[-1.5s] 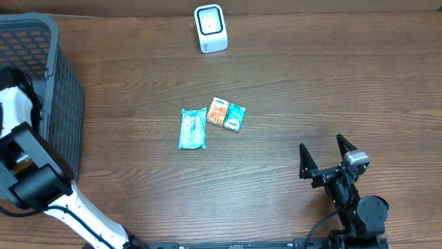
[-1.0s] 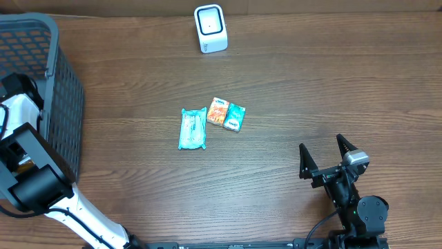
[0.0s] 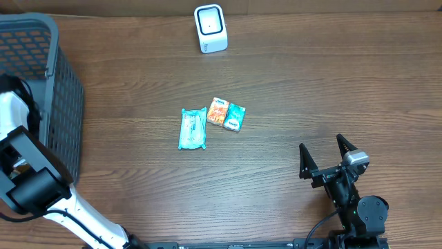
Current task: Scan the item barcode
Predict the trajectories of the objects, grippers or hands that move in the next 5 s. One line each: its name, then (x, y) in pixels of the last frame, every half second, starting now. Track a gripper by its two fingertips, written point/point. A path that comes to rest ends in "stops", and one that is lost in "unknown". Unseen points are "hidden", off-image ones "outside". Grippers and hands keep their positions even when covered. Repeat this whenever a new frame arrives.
beige and brown snack pouch: (19, 142) (21, 140) (23, 138) (25, 138) (27, 137) (28, 137) (30, 135) (10, 75) (52, 46) (115, 82) (167, 114)
robot's left gripper: (38, 149)/(38, 149) (35, 114)/(35, 114) (32, 122)/(53, 109) (18, 133)/(49, 118) (15, 144)/(41, 130) (33, 142)/(36, 140) (42, 134)/(42, 134) (5, 68)/(5, 68) (55, 42)/(55, 42) (143, 88)/(144, 88) (173, 114)/(174, 114)

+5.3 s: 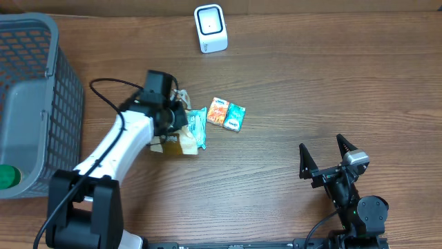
beige and brown snack pouch: (174, 122) (207, 118) (209, 127) (200, 130) (194, 131) stops
jar with green lid: (10, 176) (10, 176) (10, 176) (10, 176) (10, 176) (10, 176) (10, 176) (9, 179) (9, 181) (9, 181) (15, 158)
light teal wipes packet: (195, 128) (224, 116) (236, 124) stops
small orange tissue pack: (218, 111) (242, 105) (258, 111) stops
small teal tissue pack: (234, 118) (257, 116) (274, 120) stops
robot's left gripper: (178, 121)/(178, 121) (212, 116)/(212, 116) (211, 127)/(220, 124) (192, 91)/(226, 85) (66, 65)/(108, 45) outside/(15, 90) outside/(10, 132) outside/(3, 150) outside/(15, 162) outside/(16, 172) (12, 170)/(26, 150)

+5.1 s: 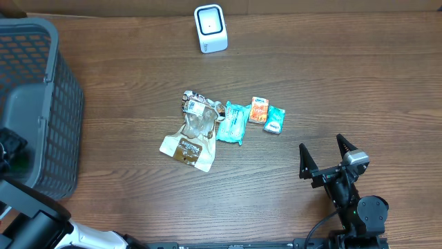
jar with green lid: (15, 158) (8, 156) (6, 155) (15, 154) (17, 155) (17, 155) (17, 155) (5, 102) (1, 35) (60, 14) (120, 39)
robot's left gripper: (7, 164)/(23, 144) outside/(18, 141) outside/(6, 134) outside/(24, 146) (12, 166)/(32, 154) (14, 168)/(32, 153) (15, 161)/(27, 149) outside outside (56, 15)/(66, 7) (123, 64)/(140, 58)

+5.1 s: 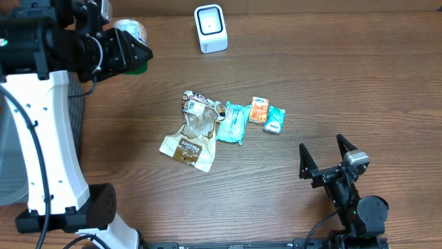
jar with green lid: (132, 46) (142, 65) (155, 88) (169, 110) (175, 114) (177, 114) (165, 106) (161, 103) (160, 98) stops
robot's left gripper: (128, 66)/(145, 58) (140, 82)/(154, 69) (165, 102)/(173, 87) (173, 121)/(177, 106) (179, 122)/(180, 107) (182, 121)/(181, 107) (172, 112)/(168, 94) (170, 109)/(163, 77) (167, 92)/(159, 59) (161, 71)/(154, 36) (125, 33)/(145, 14)

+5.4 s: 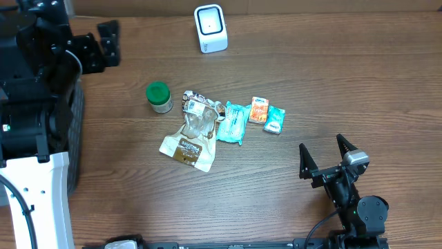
robot's left gripper: (60, 35)/(109, 29) outside/(27, 53) outside/(6, 77) outside/(11, 79) stops
robot's right gripper: (302, 145)/(337, 136) (302, 145)/(337, 136) (302, 145)/(337, 136) (302, 145)/(337, 136) (299, 147)/(332, 136) (303, 148)/(337, 136) (307, 121)/(341, 118) (292, 113)/(307, 119) (275, 120)/(288, 128) (274, 122)/(286, 128) (275, 129)/(281, 133)

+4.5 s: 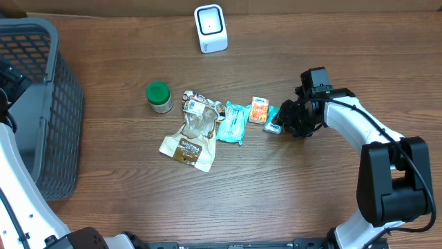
small teal tissue pack: (274, 120) (275, 125) (275, 131) (264, 92) (255, 80) (239, 85) (209, 110) (201, 93) hidden (204, 3) (213, 8)
robot's right gripper: (274, 122)/(286, 128) (275, 129)/(281, 133) (278, 136)/(279, 137) (264, 105)/(264, 105) (264, 87)/(264, 87) (255, 91)/(255, 91) (208, 123)/(208, 123) (216, 125)/(216, 125) (217, 22)/(217, 22) (211, 3)/(212, 3) (224, 15)/(224, 15)

